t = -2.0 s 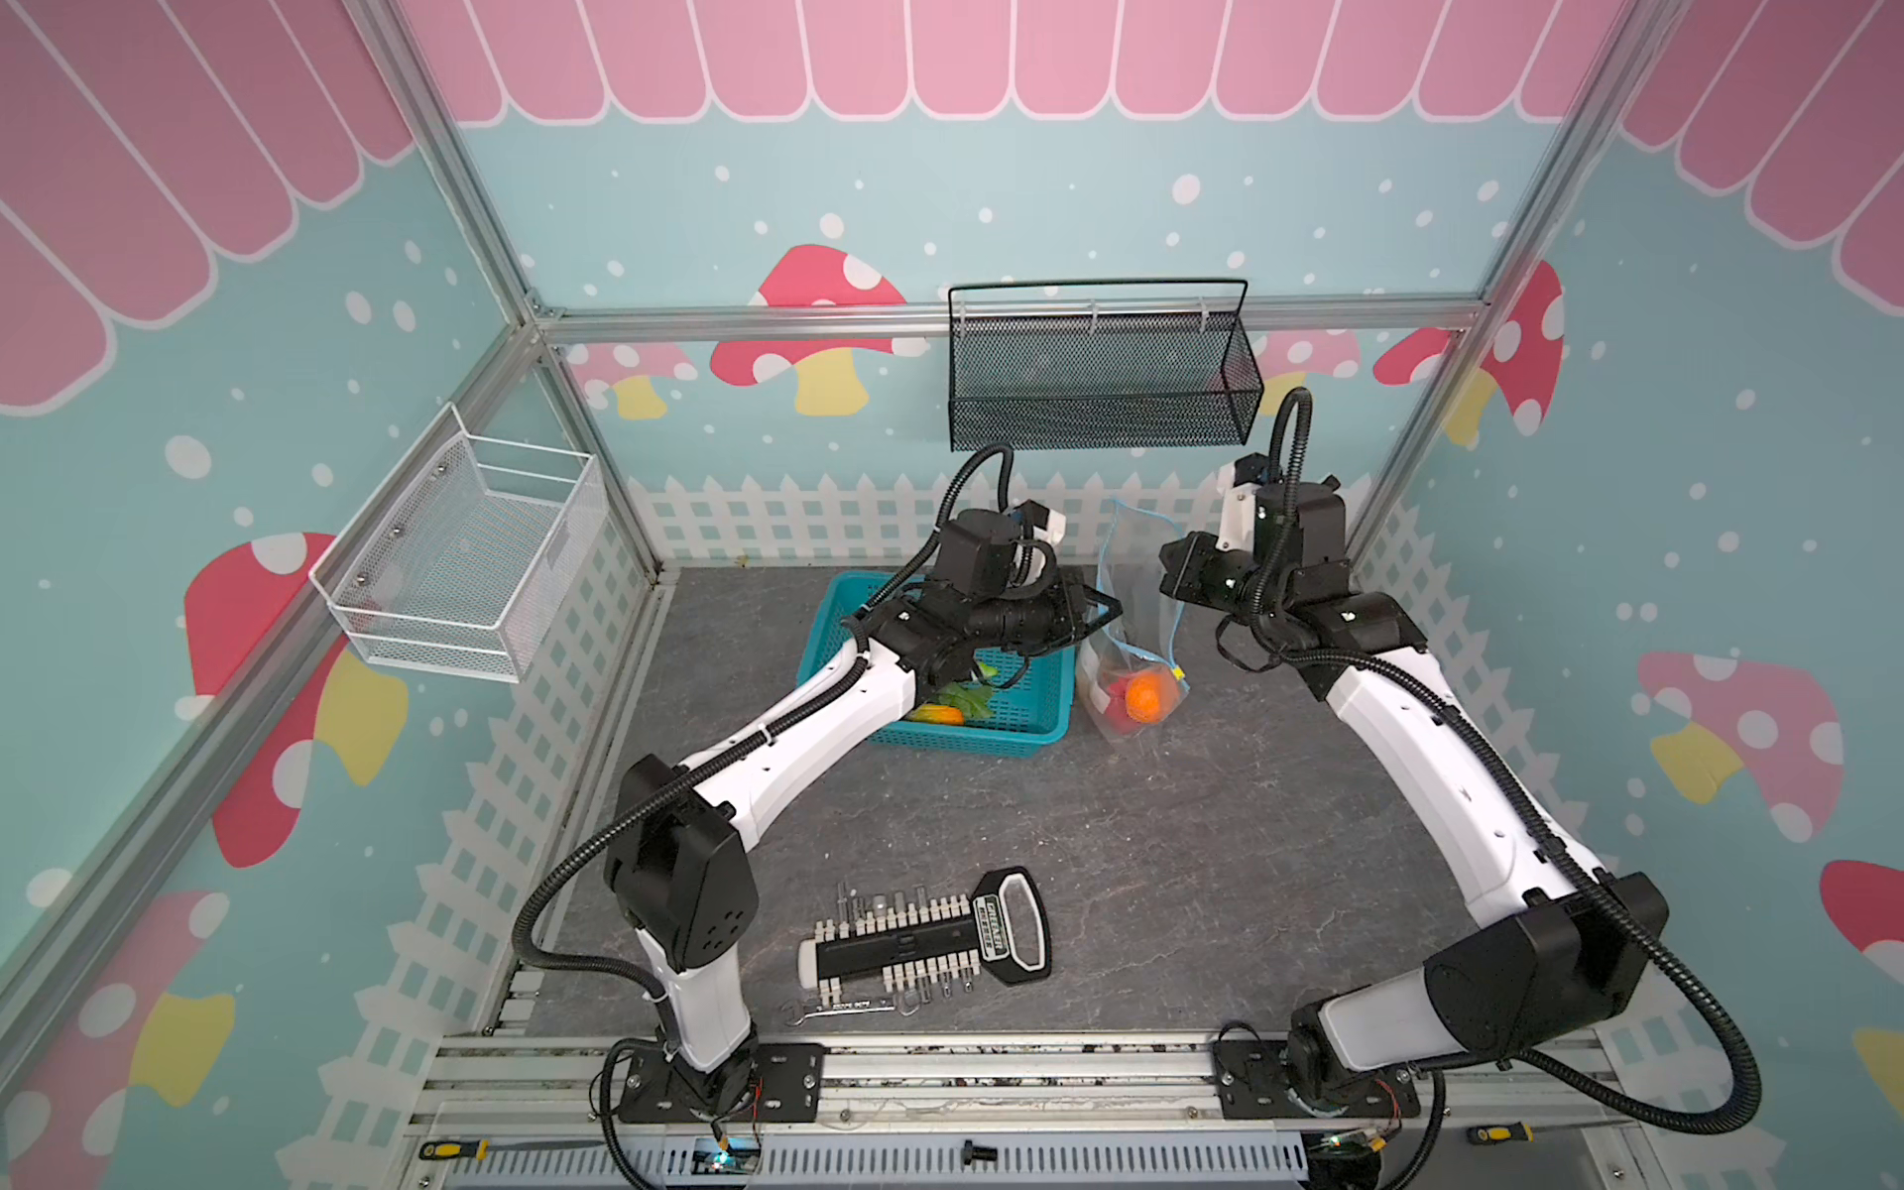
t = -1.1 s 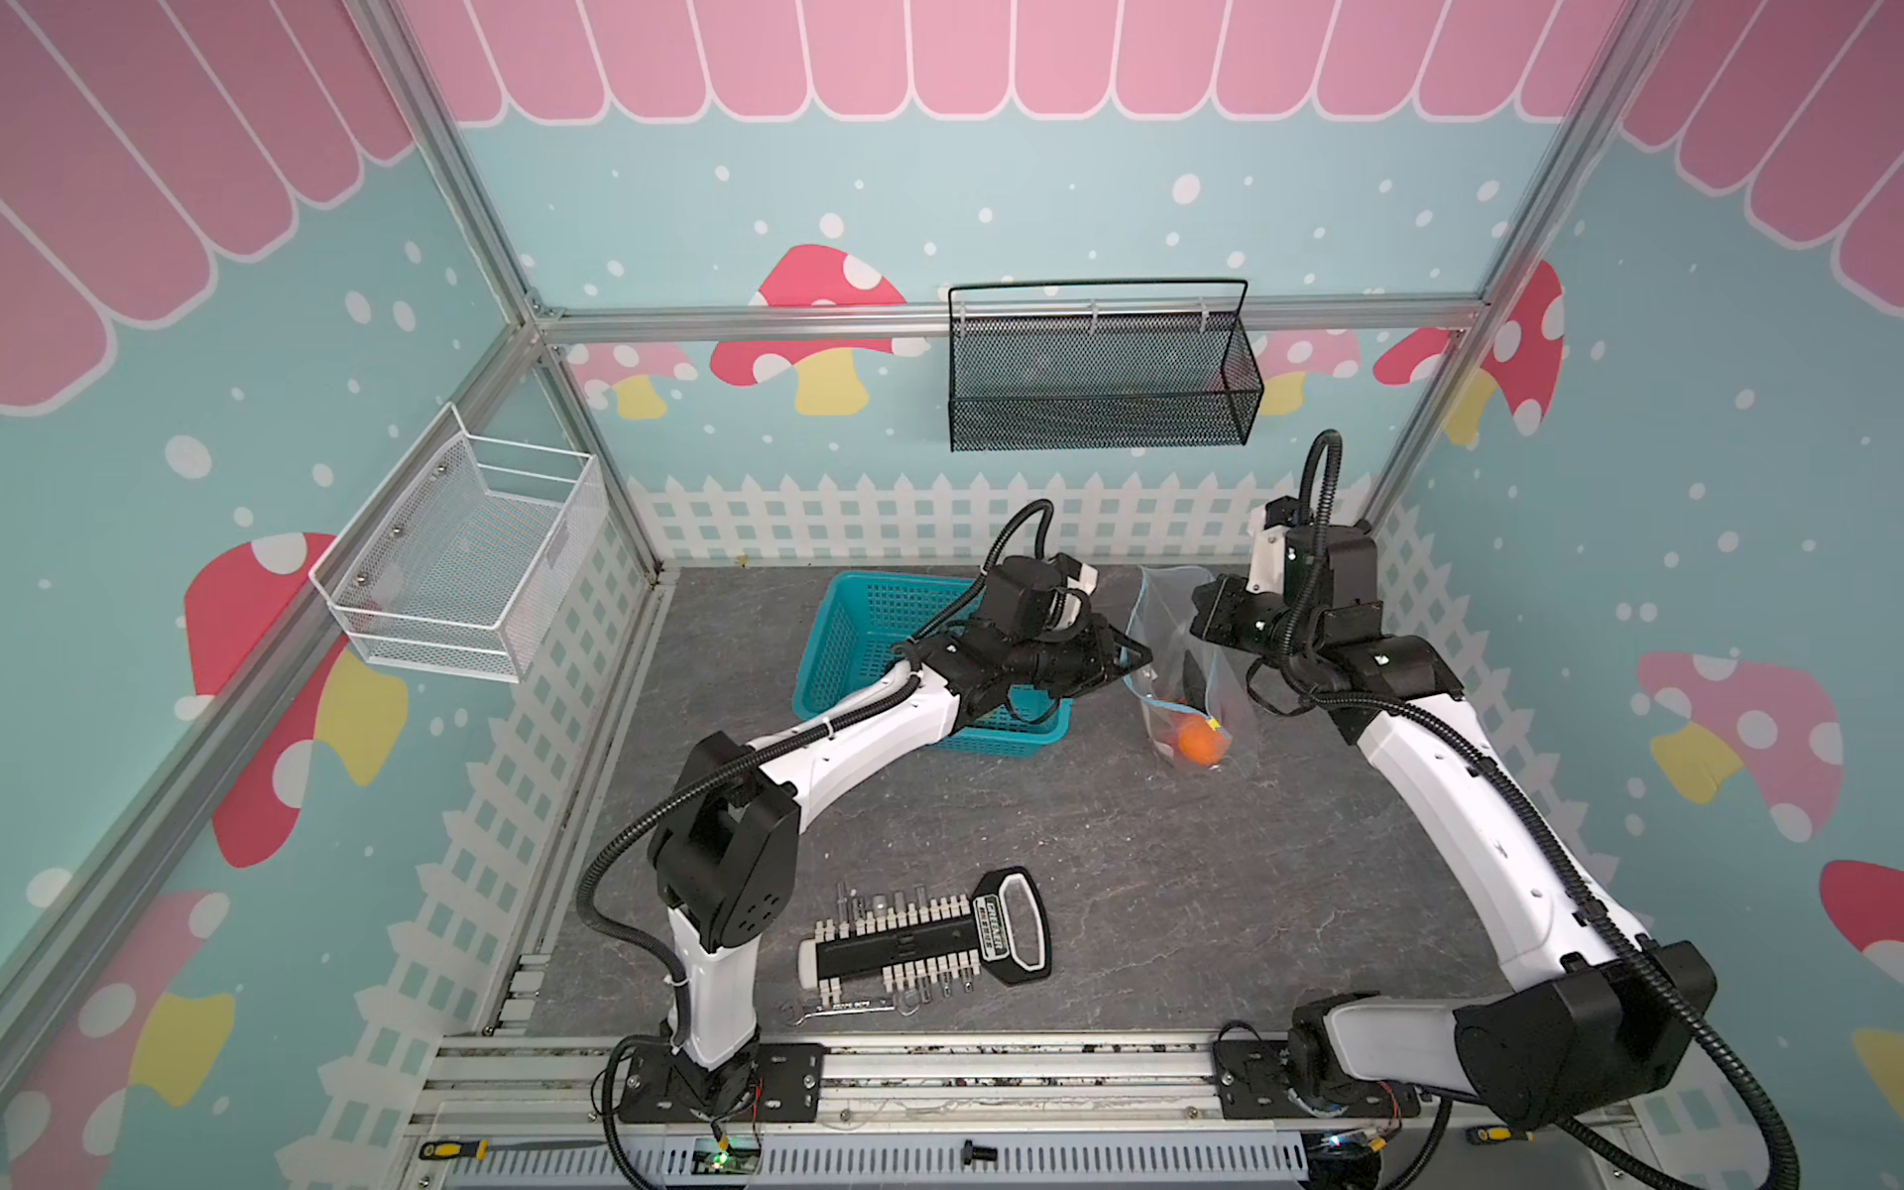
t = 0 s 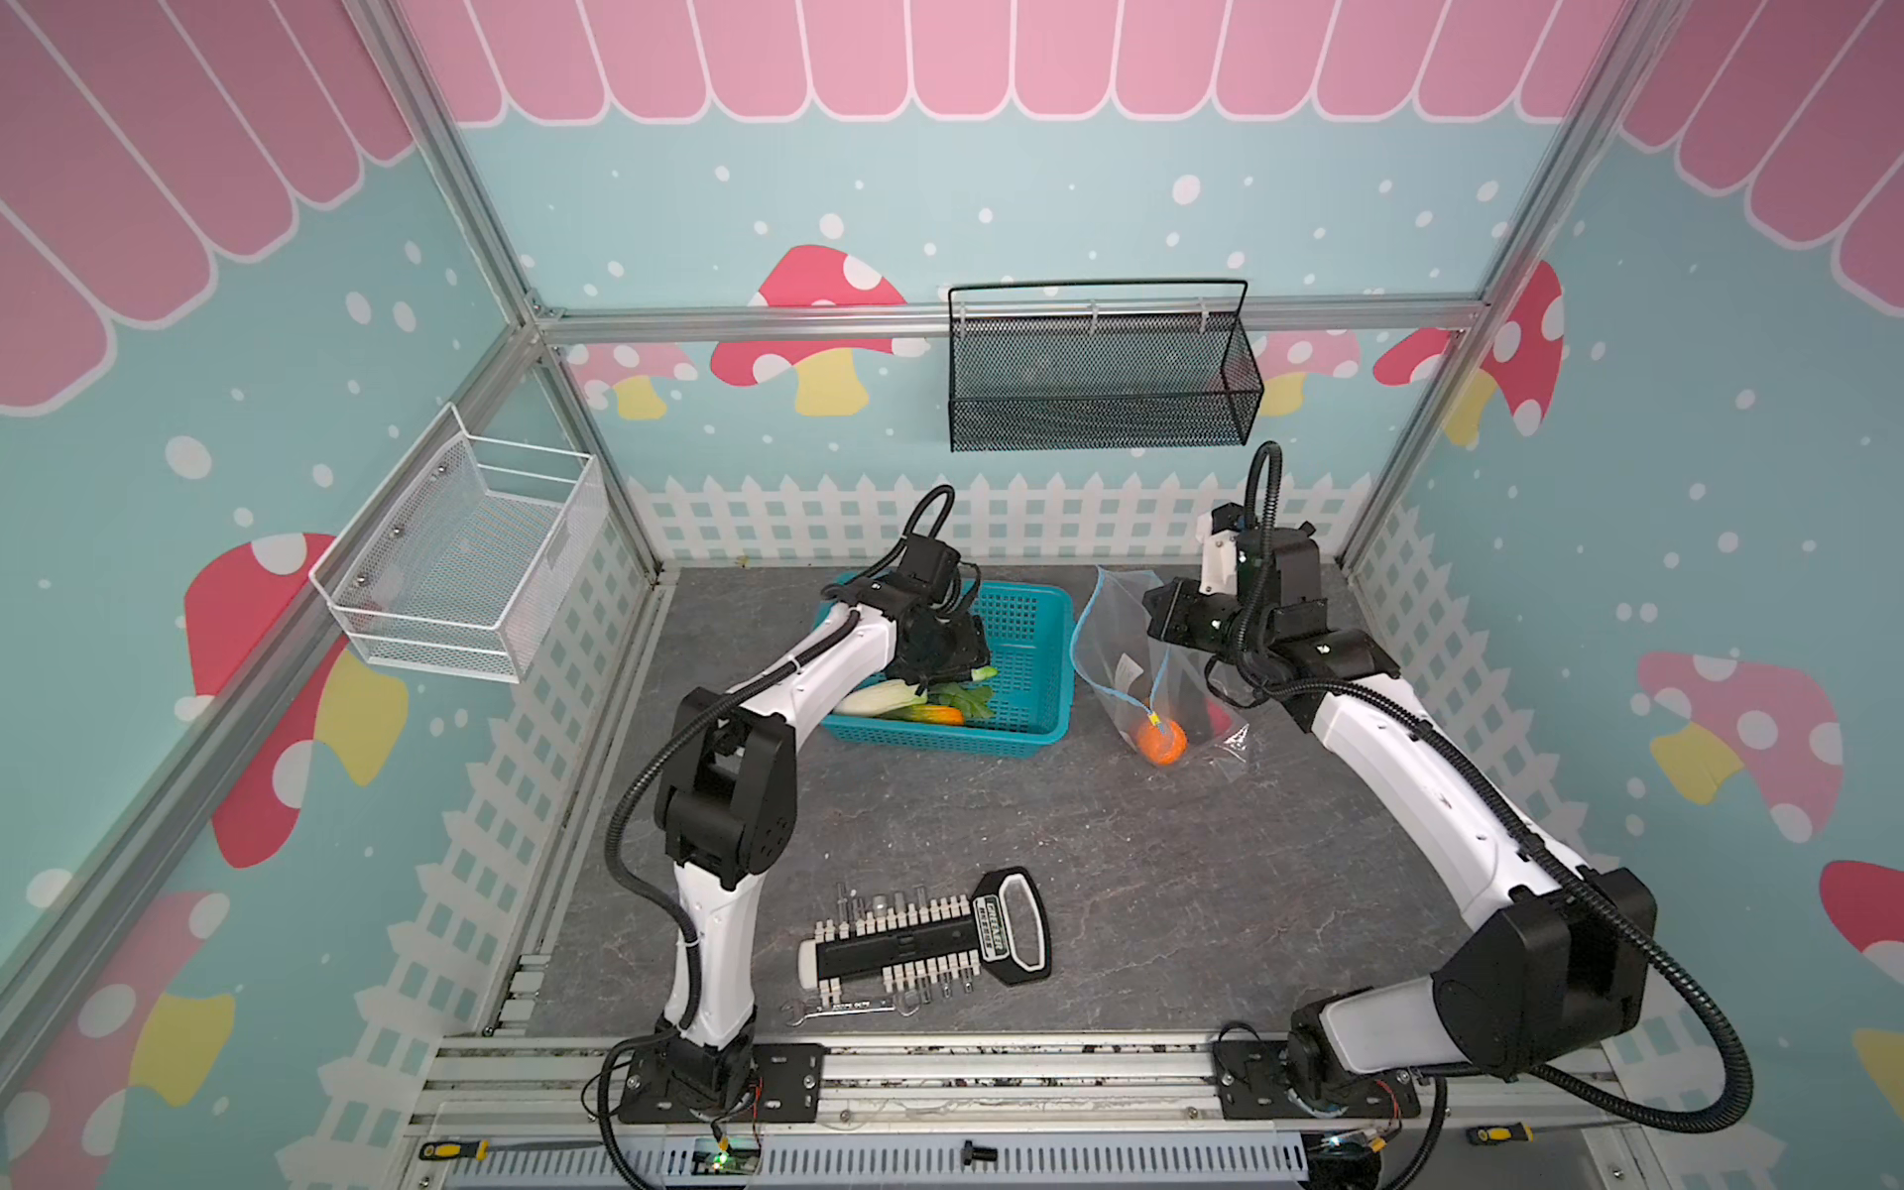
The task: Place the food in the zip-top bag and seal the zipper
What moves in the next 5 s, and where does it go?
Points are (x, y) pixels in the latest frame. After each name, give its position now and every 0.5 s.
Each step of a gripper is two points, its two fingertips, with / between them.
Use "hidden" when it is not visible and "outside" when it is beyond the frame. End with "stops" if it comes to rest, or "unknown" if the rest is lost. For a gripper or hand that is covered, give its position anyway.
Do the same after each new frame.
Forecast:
robot's left gripper: (940, 667)/(985, 655) (923, 660)/(966, 646) (889, 671)/(933, 651) (908, 662)/(951, 643) (912, 649)/(950, 628) (910, 652)/(943, 630) (914, 644)/(938, 627) (934, 642)/(945, 635) (934, 655)/(969, 636) (951, 653)/(986, 638) (959, 653)/(975, 646)

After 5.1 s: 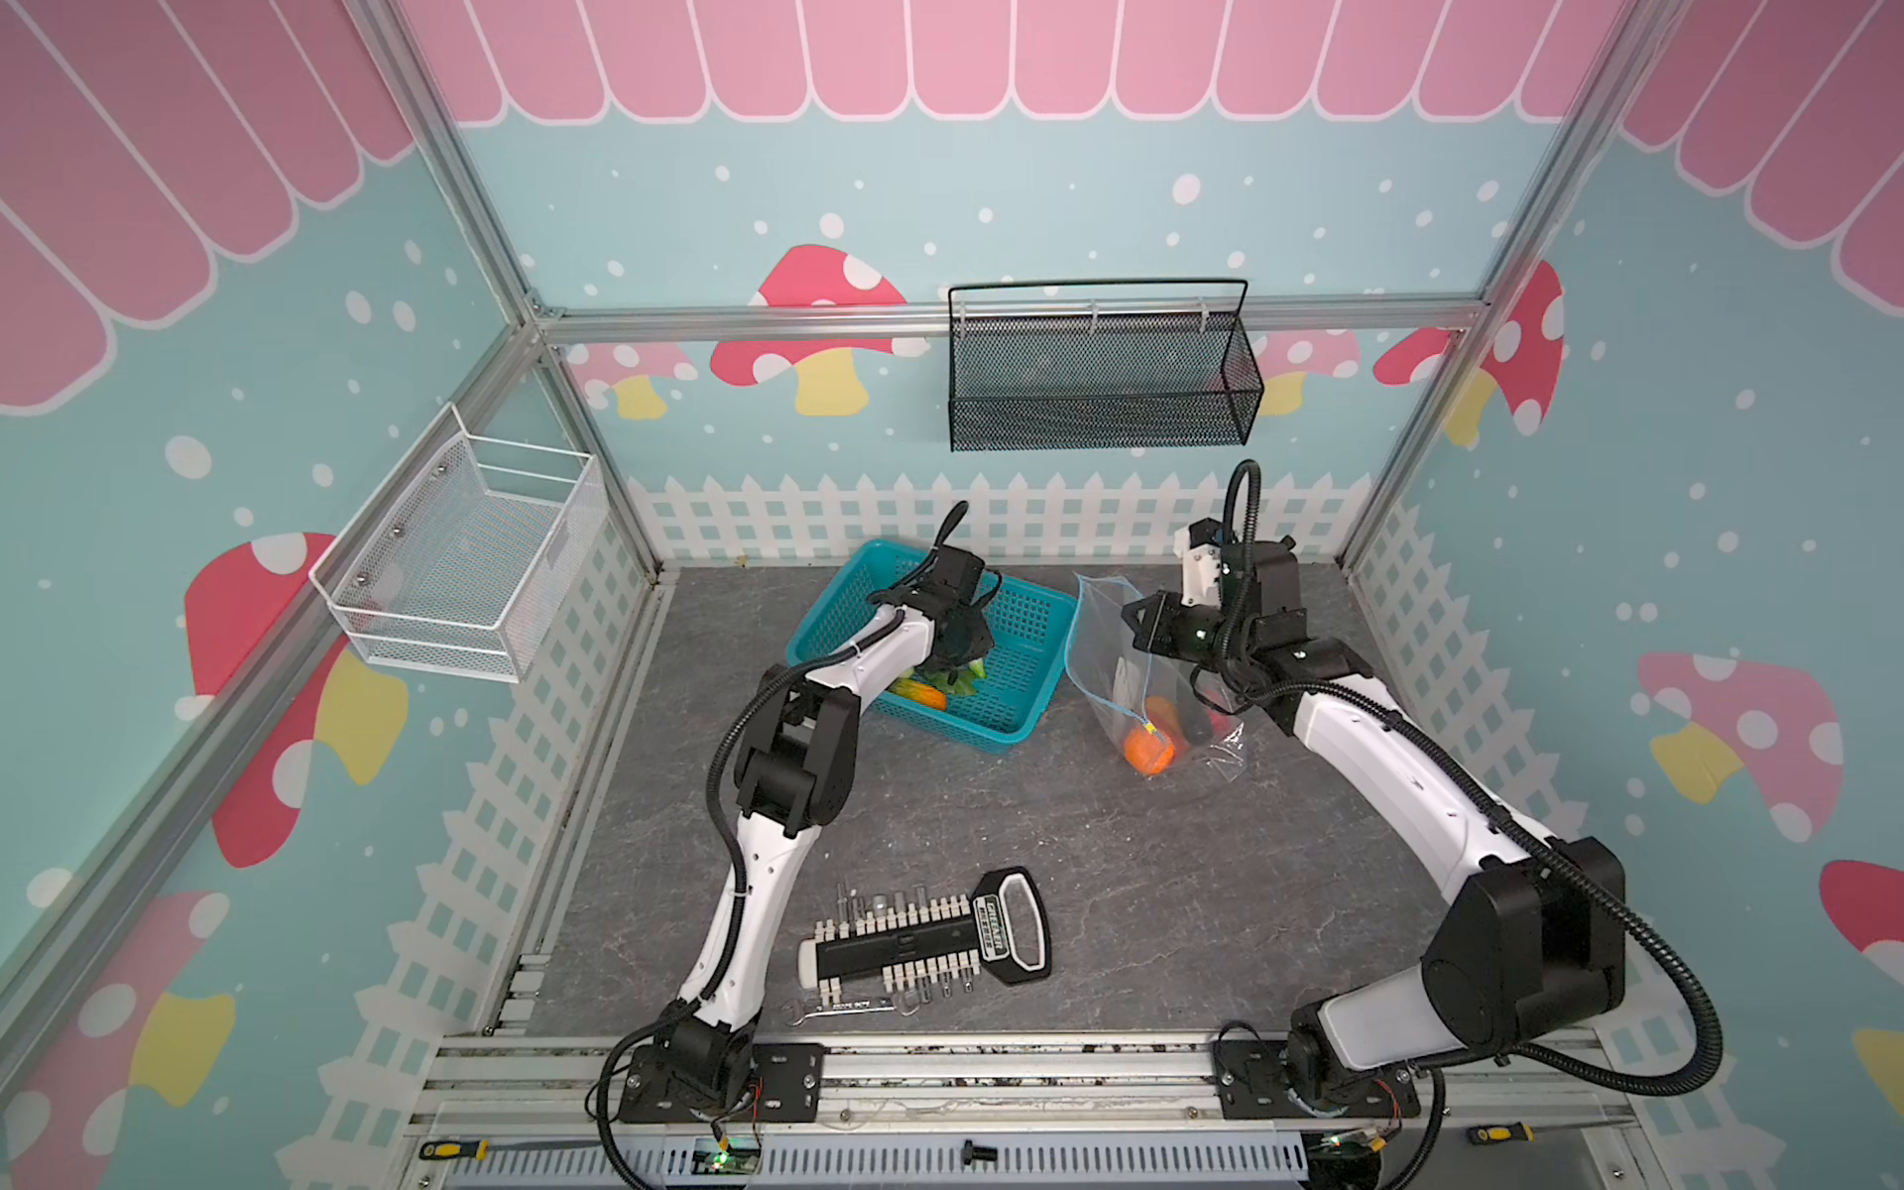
dark eggplant with green stem: (964, 646) (962, 645) (977, 639) (1008, 653) (1050, 661) (1082, 660) (1101, 654) (1099, 649) (1101, 659) (1109, 681) (1113, 687)
robot's left gripper: (959, 652)/(974, 646) (963, 654)/(975, 649) (978, 650)/(989, 645) (1015, 679)/(1025, 672) (1057, 687)/(1065, 678) (1086, 686)/(1093, 677) (1108, 679)/(1115, 670) (1102, 662)/(1110, 654) (1101, 672)/(1120, 658) (1082, 677)/(1110, 662) (1039, 651)/(1068, 638)

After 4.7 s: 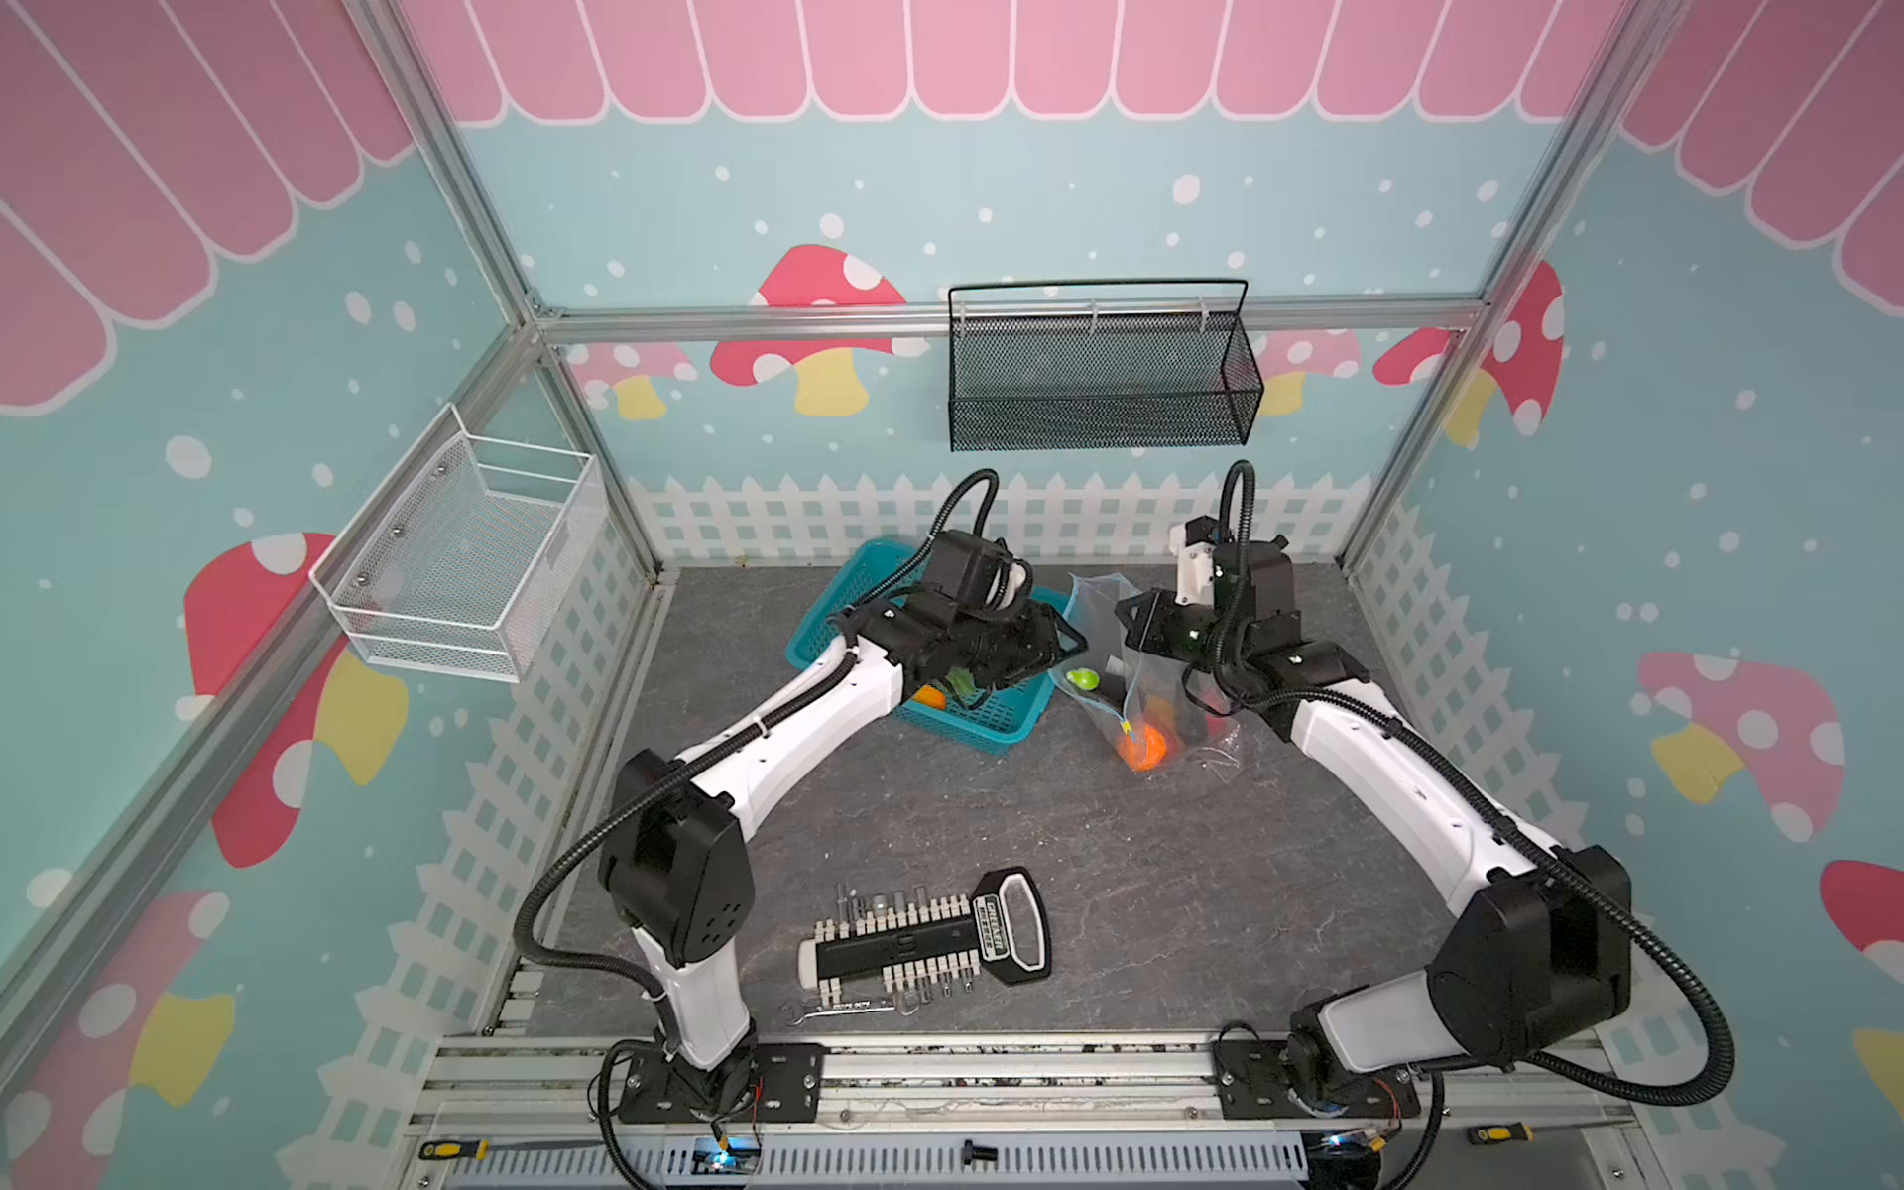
clear zip-top bag: (1145, 678) (1145, 675) (1153, 670) (1165, 660) (1197, 660) (1189, 685) (1177, 692) (1167, 697) stops
dark eggplant with green stem: (1113, 687) (1113, 687) (1133, 685) (1162, 676) (1196, 675) (1184, 703) (1173, 712) (1164, 719) (1157, 724) stops
round orange fruit: (1142, 747) (1142, 744) (1150, 740) (1164, 735) (1193, 734) (1190, 762) (1184, 770) (1176, 772) stops
robot's left gripper: (1051, 662)/(1083, 646) (1053, 668)/(1067, 662) (1083, 662)/(1083, 661) (1132, 647)/(1133, 647) (1179, 648)/(1180, 648) (1145, 689)/(1156, 683) (1027, 649)/(1075, 629) (945, 652)/(1001, 637) (895, 655)/(948, 637) (871, 648)/(926, 626) (889, 657)/(944, 644)
robot's right gripper: (1120, 603)/(1120, 603) (1124, 598)/(1124, 598) (1140, 594)/(1141, 594) (1188, 584)/(1189, 584) (1228, 574)/(1229, 574) (1198, 615)/(1198, 615) (1173, 618)/(1173, 618) (1159, 628)/(1159, 628) (1147, 632)/(1147, 632) stops

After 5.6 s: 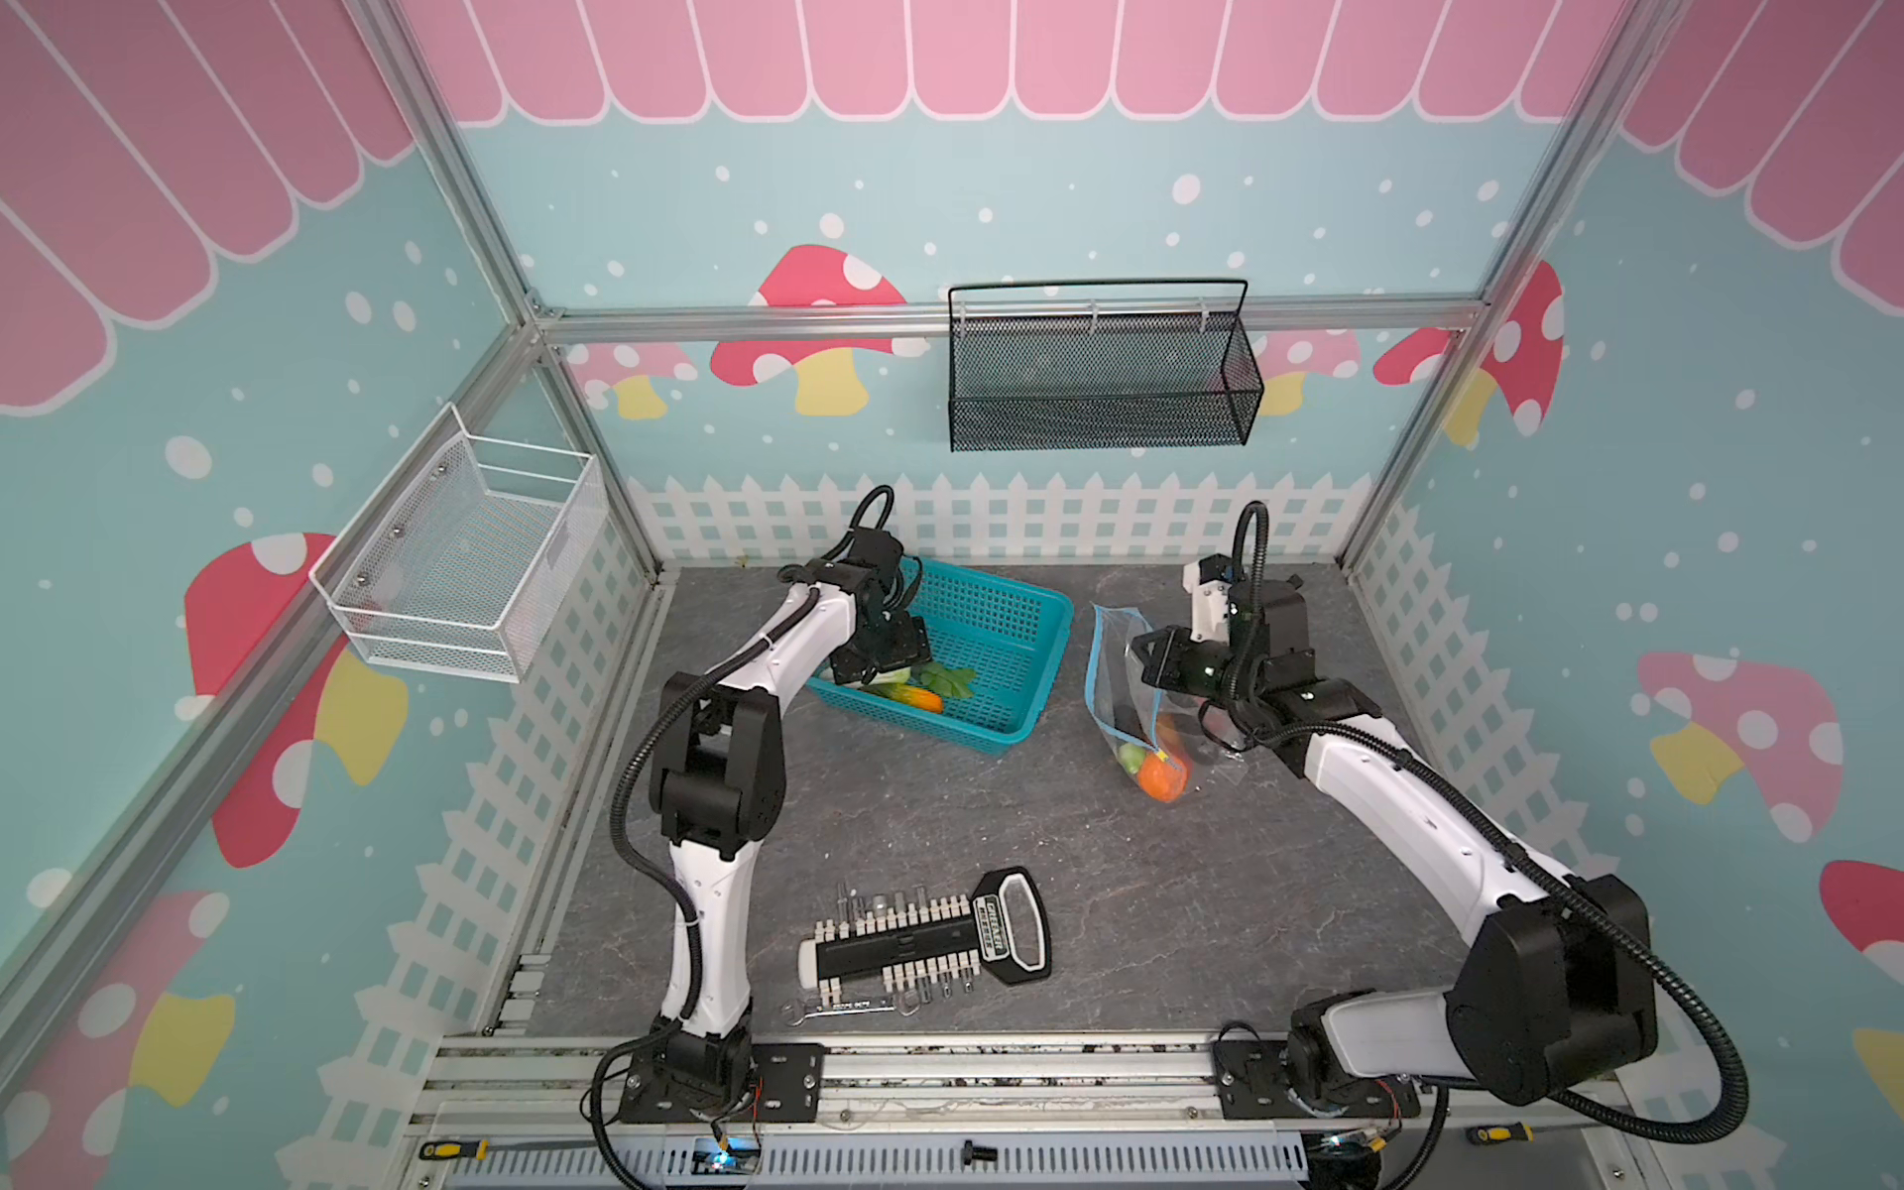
orange carrot with green leaves: (910, 696) (919, 702) (949, 714) (947, 714) (944, 716) (936, 723) (932, 721) (920, 721) (906, 725) stops
robot's left gripper: (865, 676)/(921, 661) (891, 686)/(945, 670) (931, 690)/(984, 675) (930, 660)/(978, 678) (920, 684)/(960, 719) (926, 698)/(964, 736) (916, 675)/(959, 706) (925, 671)/(966, 715) (920, 699)/(953, 745) (912, 687)/(945, 727) (923, 691)/(948, 714)

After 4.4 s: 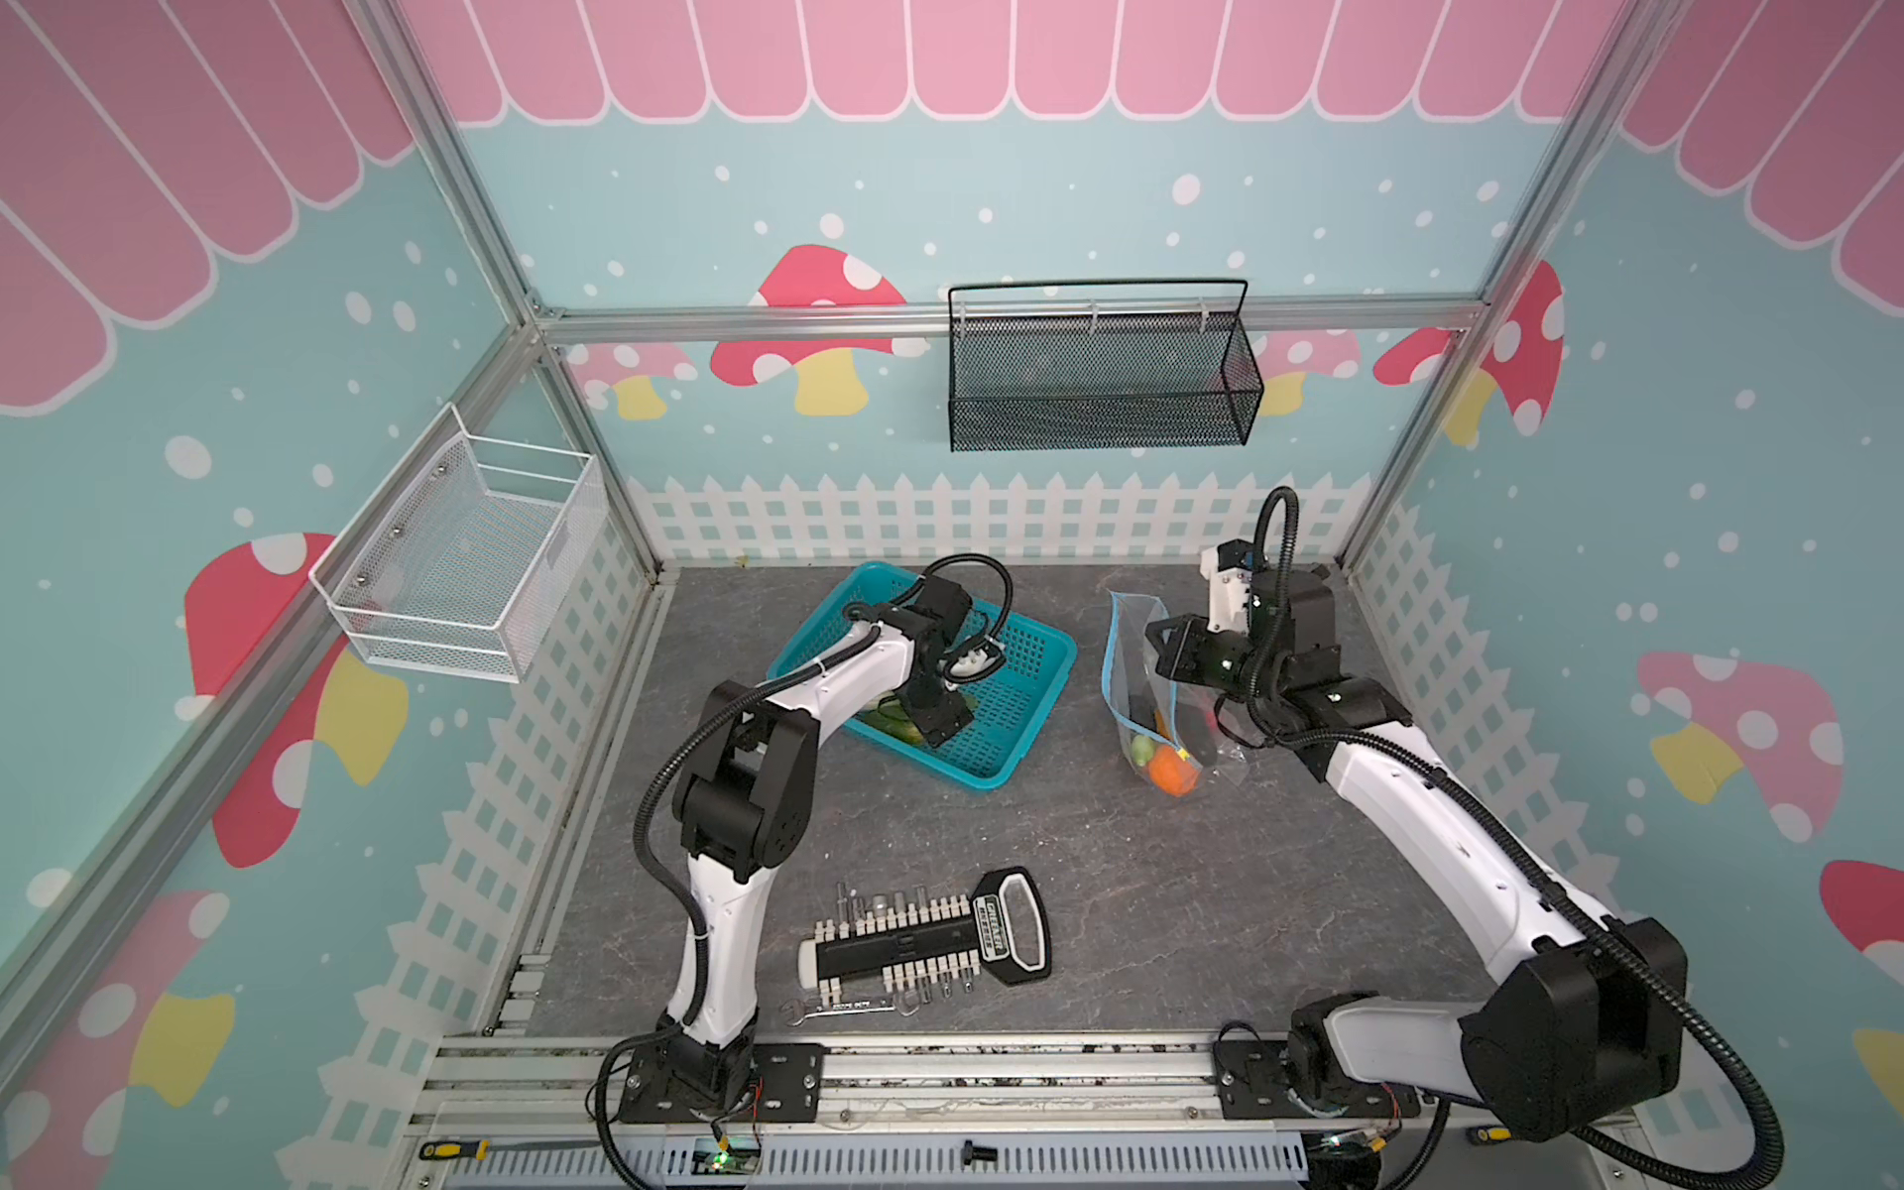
orange carrot with green leaves: (904, 723) (901, 717) (901, 714) (897, 710) (898, 708) (941, 668) (1073, 650) (1110, 626) (1123, 635) (1135, 649) (1140, 678)
robot's left gripper: (915, 690)/(948, 734) (922, 690)/(947, 715) (918, 682)/(951, 714) (896, 696)/(927, 726) (904, 699)/(923, 715) (932, 667)/(955, 672) (1089, 663)/(1112, 658) (1102, 605)/(1125, 597) (1125, 623)/(1147, 616) (1128, 644)/(1152, 640) (1125, 652)/(1160, 651)

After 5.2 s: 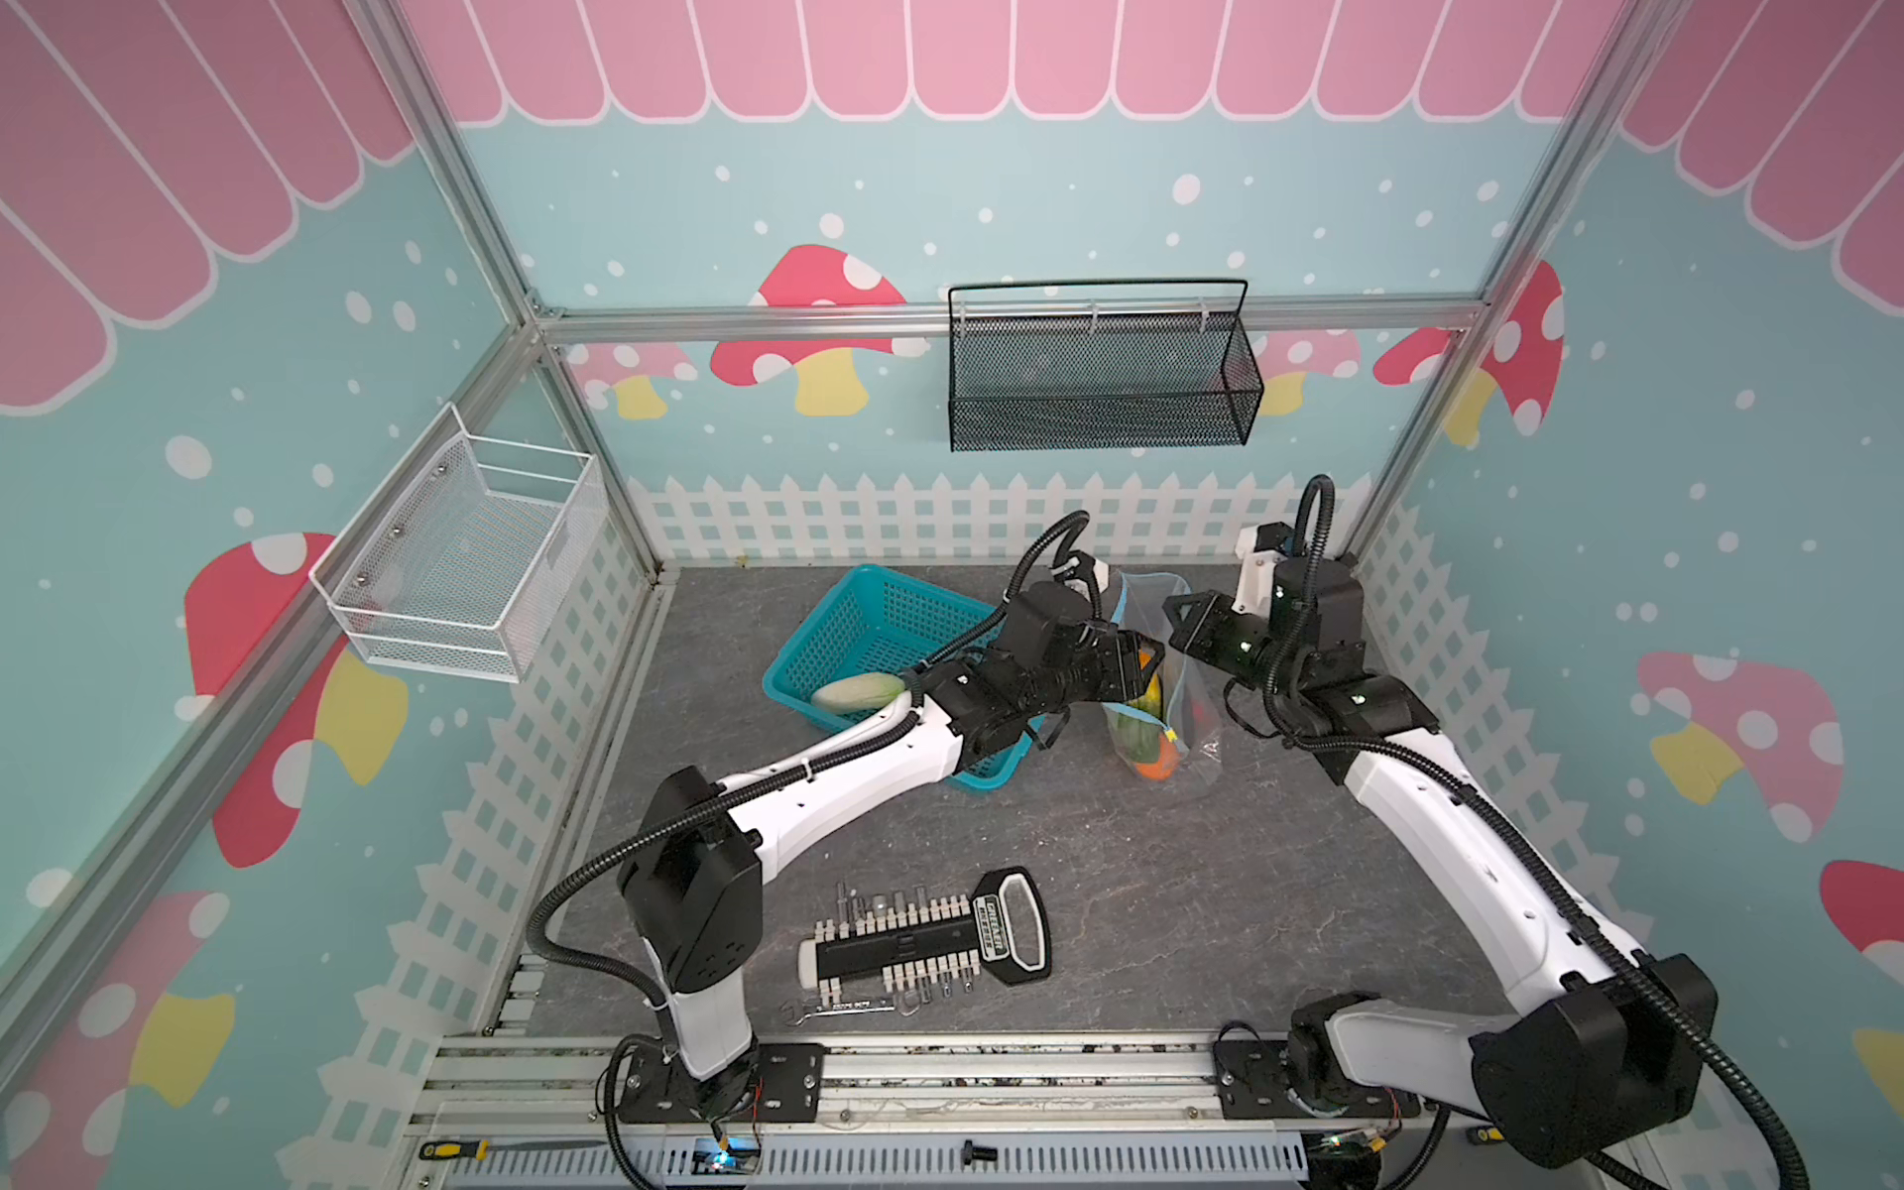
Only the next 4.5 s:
robot's left gripper: (1122, 652)/(1162, 651) (1106, 648)/(1150, 649) (927, 615)/(1000, 606) (851, 669)/(917, 648) (851, 690)/(907, 663) (856, 680)/(910, 653) (864, 680)/(917, 652) (865, 627)/(920, 631) (849, 648)/(899, 663) (849, 659)/(898, 674)

